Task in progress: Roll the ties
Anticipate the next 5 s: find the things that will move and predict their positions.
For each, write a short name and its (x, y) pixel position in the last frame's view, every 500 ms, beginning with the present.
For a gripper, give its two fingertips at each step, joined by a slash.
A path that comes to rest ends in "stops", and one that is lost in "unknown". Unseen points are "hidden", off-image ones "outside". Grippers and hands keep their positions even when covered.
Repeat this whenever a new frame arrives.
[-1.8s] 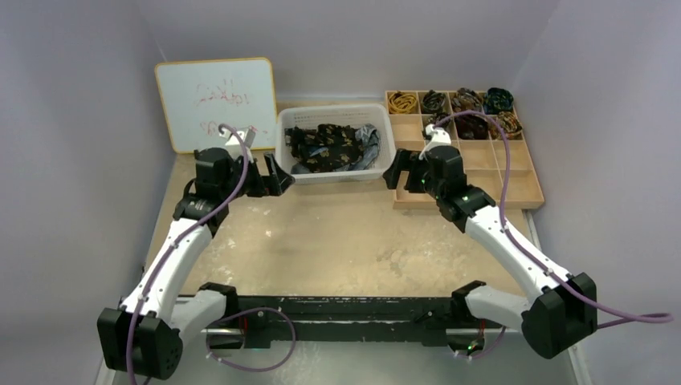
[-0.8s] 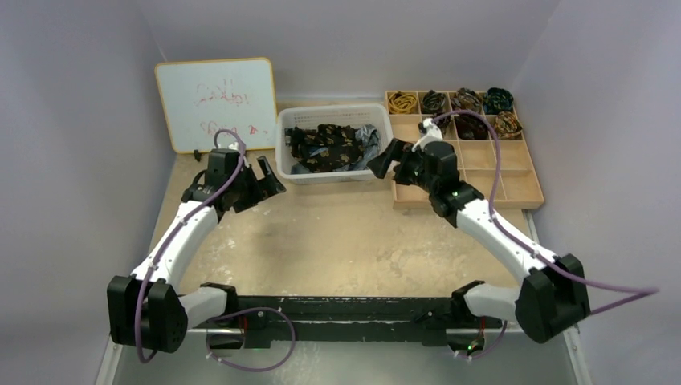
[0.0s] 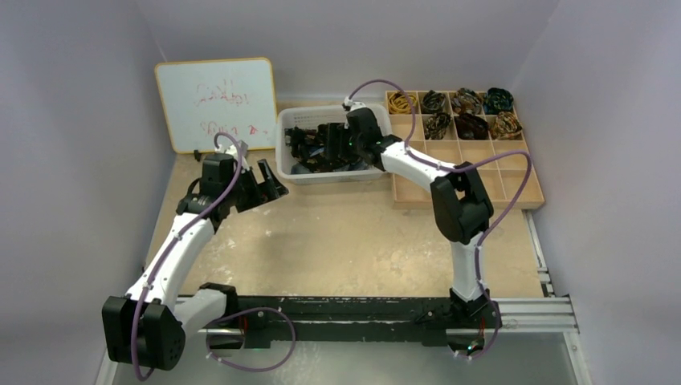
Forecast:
black tie with gold floral print: (327, 147) (326, 147) (327, 143) (328, 137) (329, 131) (329, 152) (329, 181) (329, 182) (330, 179) (337, 179) (345, 195)
robot's right gripper: (327, 151)/(350, 150) (334, 153)/(347, 155) (338, 139)/(340, 139) (330, 128)/(330, 128) (333, 104)/(333, 104) (335, 159)/(342, 157) (342, 173)/(367, 169) (327, 177)/(349, 178) (329, 179)/(332, 179) (337, 156)/(337, 156) (422, 135)/(422, 135)

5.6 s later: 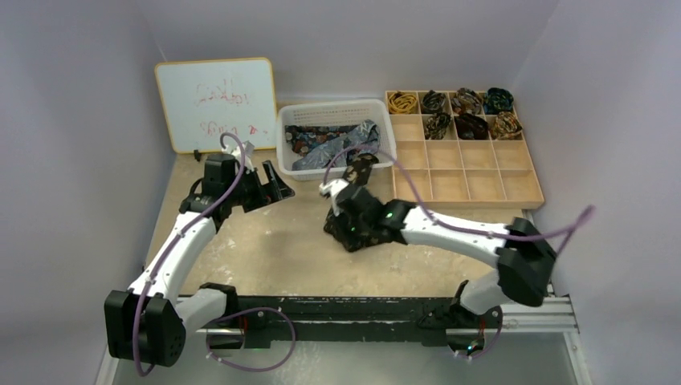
black tie with gold floral print: (354, 215) (357, 219) (361, 223) (364, 226) (366, 230) (375, 239) (376, 239) (377, 239) (374, 242) (372, 246) (364, 260)
robot's left gripper: (271, 201)/(294, 192) (272, 205)/(295, 196) (296, 217)/(318, 213) (297, 214)/(320, 211) (317, 205)/(340, 206) (342, 182)/(369, 189) (338, 180)/(363, 190) (347, 179)/(353, 181) (342, 182)/(344, 182) (307, 207)/(309, 207) (285, 237)/(286, 236)
robot's right gripper: (339, 236)/(339, 236) (324, 255)/(347, 241) (362, 214)/(381, 216) (361, 217)/(370, 218) (387, 221)/(387, 221) (398, 226)/(398, 226) (399, 225)/(399, 225) (399, 224)/(399, 224) (401, 221)/(401, 221) (402, 222)/(402, 222) (402, 232)/(408, 237)

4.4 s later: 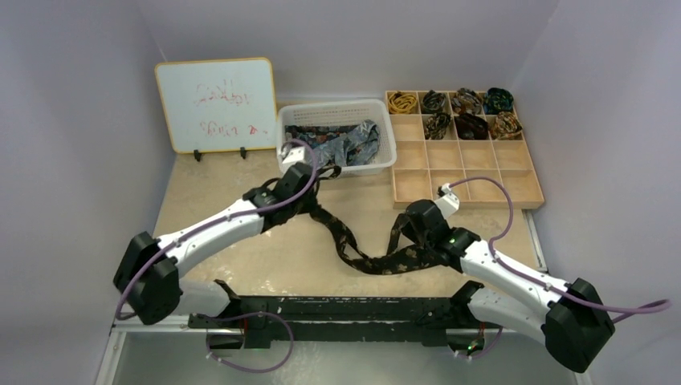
black tie with gold floral print: (372, 245) (365, 259) (363, 262) (363, 263) (359, 259) (365, 249) (375, 239) (375, 247) (375, 253) stops
robot's left gripper: (313, 200)/(315, 199) (286, 235)/(288, 233) (281, 242)/(283, 241) (282, 241)/(284, 240) (284, 238)/(286, 237) (296, 222)/(298, 221) (302, 223)/(304, 222) (296, 235)/(298, 234) (286, 249)/(300, 243) (267, 251)/(294, 236) (274, 223)/(306, 222)
robot's right gripper: (402, 222)/(402, 222) (403, 231)/(407, 234) (390, 228)/(408, 239) (393, 247)/(414, 260) (403, 248)/(405, 250) (425, 219)/(425, 219) (432, 230)/(432, 230) (430, 217)/(434, 234) (400, 213)/(412, 225) (341, 227)/(358, 219) (333, 253)/(345, 234)

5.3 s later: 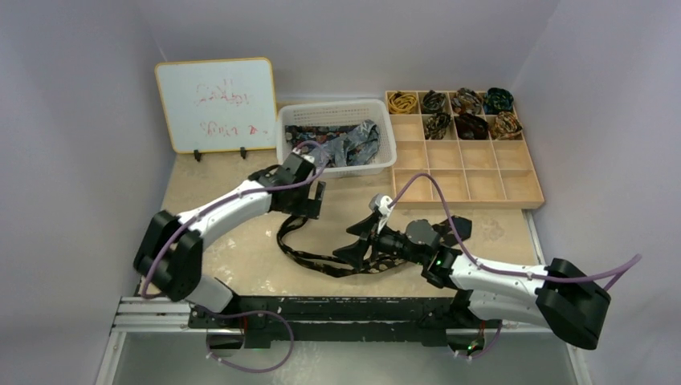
robot's left gripper: (285, 209)/(315, 216) (289, 209)/(313, 219) (297, 214)/(300, 215) (266, 207)/(268, 206) (259, 234)/(261, 232) (254, 238)/(257, 235) (264, 221)/(267, 218) (266, 215)/(272, 211) (243, 245)/(261, 225) (245, 243)/(266, 225) (244, 238)/(265, 220)
robot's right gripper: (333, 251)/(345, 231) (336, 255)/(347, 235) (331, 256)/(344, 238) (323, 255)/(337, 239) (312, 290)/(322, 270) (302, 301)/(312, 279) (319, 251)/(330, 245) (315, 255)/(335, 246) (320, 239)/(340, 230) (323, 237)/(335, 230) (328, 235)/(331, 233)

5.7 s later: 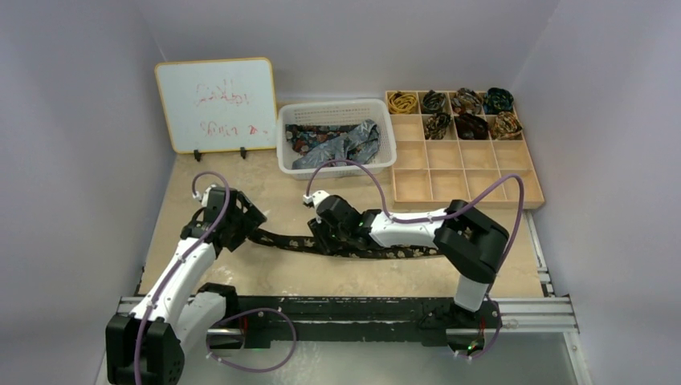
black tie with gold floral print: (378, 249) (378, 250) (378, 251) (378, 251) (378, 251) (378, 251) (378, 251) (378, 249) (387, 244) (403, 239) (413, 238)
robot's left gripper: (245, 237)/(264, 219) (244, 239)/(263, 220) (252, 227)/(274, 212) (291, 223)/(310, 217) (298, 225)/(317, 221) (300, 227)/(318, 223) (299, 228)/(318, 223) (297, 226)/(316, 222) (295, 226)/(315, 222) (284, 226)/(307, 219) (275, 226)/(300, 217)
robot's right gripper: (318, 247)/(325, 241) (319, 257)/(327, 252) (338, 222)/(357, 221) (401, 212)/(420, 227) (403, 226)/(419, 239) (402, 227)/(418, 239) (404, 233)/(420, 245) (404, 232)/(419, 245) (413, 219)/(426, 234) (433, 213)/(443, 230) (436, 185)/(450, 201)

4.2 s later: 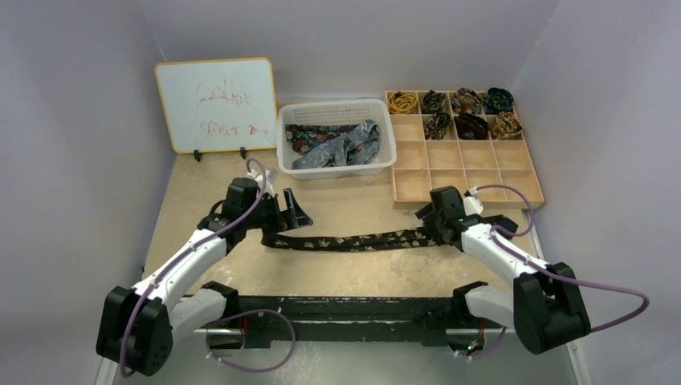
black tie with gold floral print: (394, 240) (413, 238) stops
robot's left gripper: (290, 226)/(312, 221) (279, 225)/(303, 218) (274, 234)/(299, 225) (275, 240)/(290, 232) (282, 238)/(287, 236) (285, 236)/(287, 235) (271, 237)/(292, 228) (270, 239)/(292, 229) (273, 238)/(292, 229) (277, 238)/(293, 231) (279, 238)/(292, 233)
robot's right gripper: (420, 216)/(432, 232) (445, 208)/(455, 225) (413, 180)/(429, 189) (363, 211)/(374, 210) (342, 217)/(353, 215) (321, 226)/(335, 222) (325, 200)/(349, 196) (317, 223)/(330, 221) (311, 238)/(314, 237) (316, 240)/(317, 240) (319, 236)/(321, 236)

